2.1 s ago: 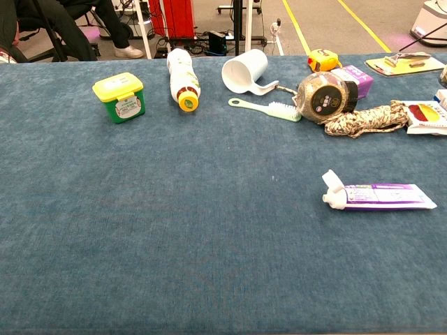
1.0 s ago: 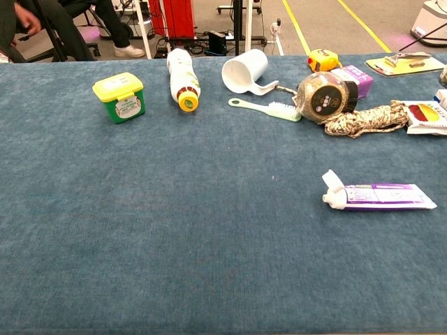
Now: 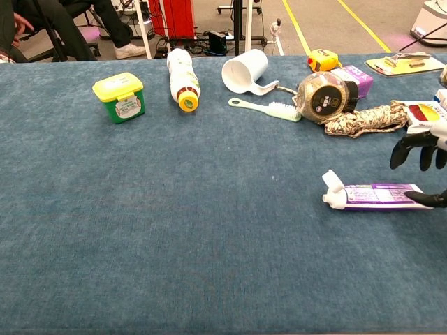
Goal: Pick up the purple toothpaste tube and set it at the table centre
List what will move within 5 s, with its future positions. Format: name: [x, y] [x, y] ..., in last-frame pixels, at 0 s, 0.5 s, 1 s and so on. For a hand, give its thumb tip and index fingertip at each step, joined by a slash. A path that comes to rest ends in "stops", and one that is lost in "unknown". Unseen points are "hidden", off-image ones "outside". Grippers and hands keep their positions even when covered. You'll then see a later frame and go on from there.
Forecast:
purple toothpaste tube: [377, 196] [377, 196] [377, 196] [377, 195] [376, 193] [375, 188] [376, 173] [378, 159] [377, 154] [368, 151] [358, 144]
left robot hand: outside outside outside outside outside outside outside outside outside [86, 42]/[110, 47] [190, 66]/[200, 72]
right robot hand: [405, 193]/[393, 167] [386, 200]/[378, 177] [376, 204]/[365, 179] [373, 207]/[364, 181] [370, 207]/[364, 182] [364, 199]/[364, 177] [362, 181]/[366, 160] [362, 165]/[367, 144] [363, 161]/[367, 139] [352, 159]/[355, 137] [342, 153]/[346, 130]

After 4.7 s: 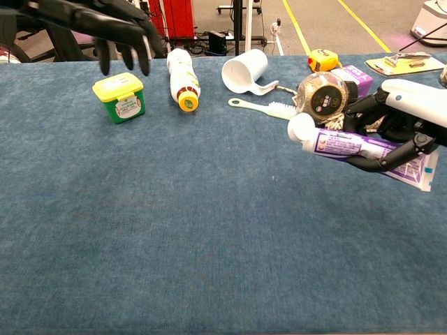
purple toothpaste tube: [362, 151] [355, 140] [355, 134] [346, 133] [340, 129] [340, 123] [337, 120] [323, 121] [304, 118] [297, 109] [294, 101]
left robot hand: [143, 38]/[161, 56] [221, 85]/[226, 82] [263, 96]/[257, 89] [278, 88]/[265, 85] [282, 90]/[266, 85] [269, 90]/[255, 90] [267, 37]/[257, 69] [260, 5]/[271, 51] [260, 0]/[293, 43] [267, 0]/[303, 41] [270, 0]/[309, 38]
right robot hand: [347, 159]/[350, 137] [338, 149]/[343, 125] [334, 143]/[343, 118] [327, 142]/[333, 117] [322, 138]/[328, 114] [323, 129]/[329, 102] [321, 126]/[328, 98] [306, 126]/[314, 98] [286, 124]/[296, 95] [278, 112]/[289, 85] [271, 102]/[284, 76]

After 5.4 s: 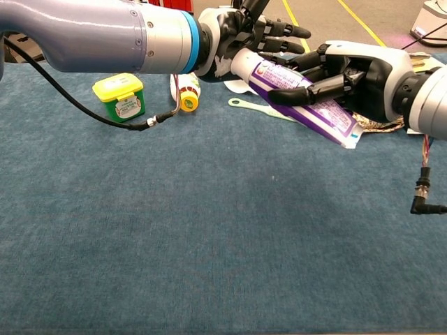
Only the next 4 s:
purple toothpaste tube: [297, 96] [303, 94] [315, 91] [330, 118] [337, 141] [332, 162] [300, 172] stops
left robot hand: [269, 0]/[310, 34] [272, 0]/[314, 34] [255, 0]/[302, 25] [183, 0]/[228, 6] outside outside outside outside outside
right robot hand: [268, 96]/[281, 70] [271, 91]/[286, 66] [282, 86]/[297, 62] [298, 115]/[311, 89] [316, 135]/[325, 111] [336, 144]/[337, 122] [359, 117]/[345, 94] outside outside

